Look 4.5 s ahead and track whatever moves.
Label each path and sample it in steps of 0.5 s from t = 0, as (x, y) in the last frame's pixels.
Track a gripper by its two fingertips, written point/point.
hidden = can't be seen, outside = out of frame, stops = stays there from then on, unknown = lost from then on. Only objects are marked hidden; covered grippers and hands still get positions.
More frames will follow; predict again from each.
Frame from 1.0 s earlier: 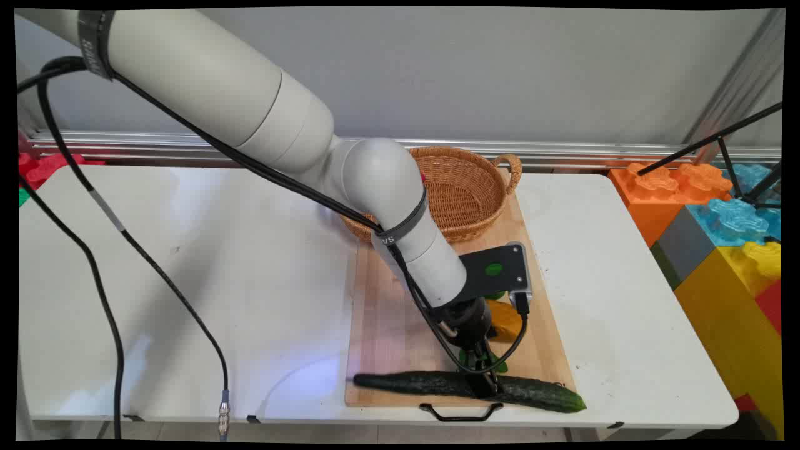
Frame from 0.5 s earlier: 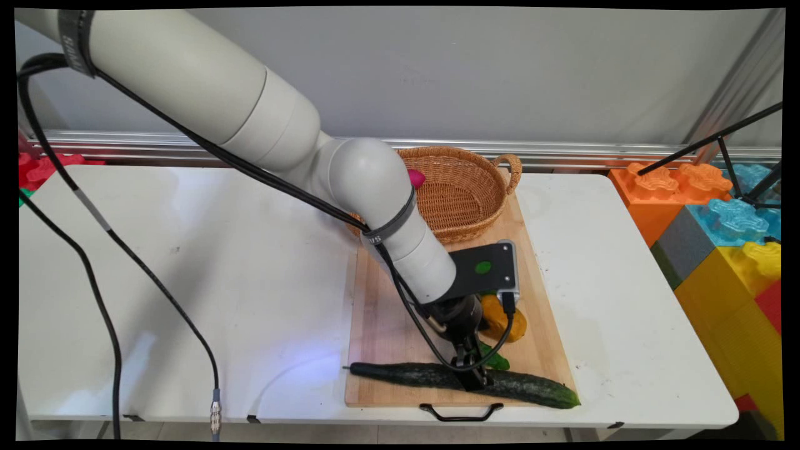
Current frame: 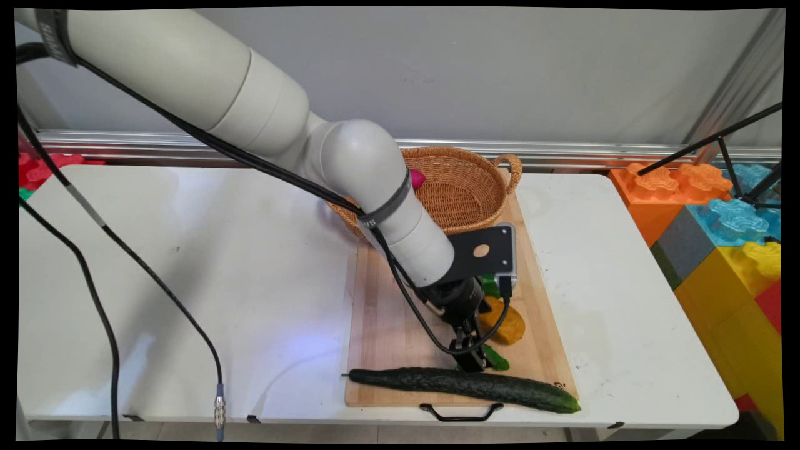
yellow-orange potato: (501, 320) (501, 320) (501, 320) (501, 320) (502, 319) (507, 308) (522, 259) (511, 193) (474, 164) (440, 175)
black robot gripper: (475, 370)/(469, 354) (476, 365)/(470, 349) (476, 359)/(477, 340) (476, 352)/(484, 331) (477, 346)/(491, 320) (486, 332)/(502, 299) (510, 282)/(521, 250) (513, 215)/(511, 186) (484, 179)/(475, 156) (461, 175)/(446, 159)

